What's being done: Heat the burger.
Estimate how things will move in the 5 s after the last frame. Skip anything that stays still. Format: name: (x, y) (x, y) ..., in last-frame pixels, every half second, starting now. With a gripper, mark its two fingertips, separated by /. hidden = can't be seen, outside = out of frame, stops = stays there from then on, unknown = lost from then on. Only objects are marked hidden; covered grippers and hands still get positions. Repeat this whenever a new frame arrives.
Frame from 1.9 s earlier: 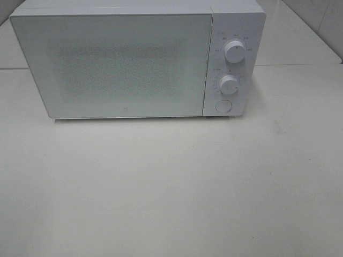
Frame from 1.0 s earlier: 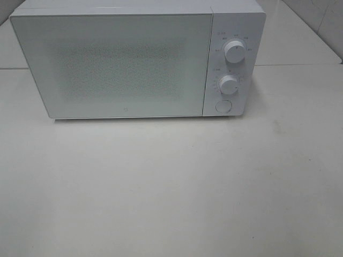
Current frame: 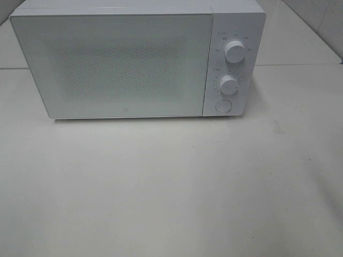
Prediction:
right gripper: outside (337, 61)/(341, 58) (305, 56)/(311, 55) (272, 79)/(277, 77) (236, 103)/(240, 101) (230, 113)/(234, 112) (242, 119)/(245, 116) (255, 119)/(256, 115) (243, 122)/(244, 119) (236, 117)/(237, 114) (228, 111)/(229, 108)

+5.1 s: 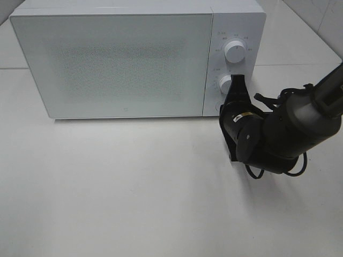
white microwave door: (118, 65) (118, 65) (118, 65) (118, 65) (117, 69) (107, 90) (72, 118) (32, 136) (31, 136) stops
right gripper: (227, 110)/(228, 107) (225, 109)/(226, 106) (224, 108)/(225, 106) (223, 108)/(224, 105) (222, 108)/(223, 105) (221, 107)/(222, 104) (221, 107)/(222, 104) (222, 108)/(223, 105) (215, 110)/(216, 107) (208, 112)/(209, 108) (203, 116)/(205, 114)

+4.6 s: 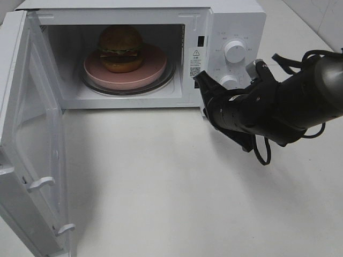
right gripper: (207, 112)/(208, 109) (202, 117)/(204, 115) (196, 122)/(200, 122) (202, 110)/(206, 111) (197, 114)/(201, 115) (189, 117)/(193, 118) (169, 118)/(172, 119) (149, 113)/(152, 117) (139, 102)/(141, 113) (136, 93)/(138, 110) (134, 86)/(136, 104)

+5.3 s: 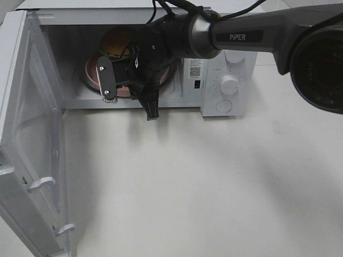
pink plate: (128, 71) (125, 80) (129, 88) (137, 97) (152, 106) (177, 120) (211, 133) (254, 139) (300, 139) (330, 135) (338, 155)
burger: (122, 51) (118, 59) (120, 69) (126, 78) (140, 86) (162, 97) (196, 105) (243, 108) (298, 106) (335, 106) hidden
right gripper: (135, 89)/(136, 96) (136, 97)/(137, 104) (145, 106)/(146, 113) (159, 116)/(160, 122) (181, 126)/(182, 132) (215, 140)/(216, 147) (259, 155)/(260, 162) (300, 162)/(301, 170) (327, 161)/(329, 171) (340, 155)/(342, 166) (336, 171)/(338, 181)

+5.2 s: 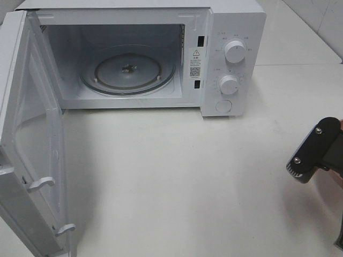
pink plate: (341, 163) (338, 171) (335, 178) (330, 181) stops
right gripper: (335, 177)/(337, 186) (326, 180)/(326, 191) (317, 183)/(315, 196) (308, 182)/(303, 200) (290, 176)/(304, 202) outside outside outside outside outside outside

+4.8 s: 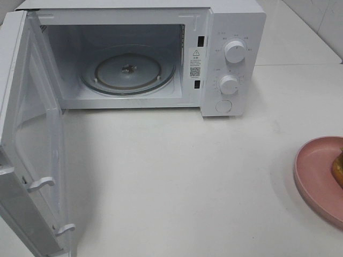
white microwave door: (29, 137) (29, 137) (29, 137) (29, 137) (29, 137) (29, 137) (29, 137) (29, 137) (33, 136) (71, 117) (108, 89)
left gripper: outside outside outside outside outside outside outside outside outside (64, 99)/(66, 103) (89, 85)/(92, 89)

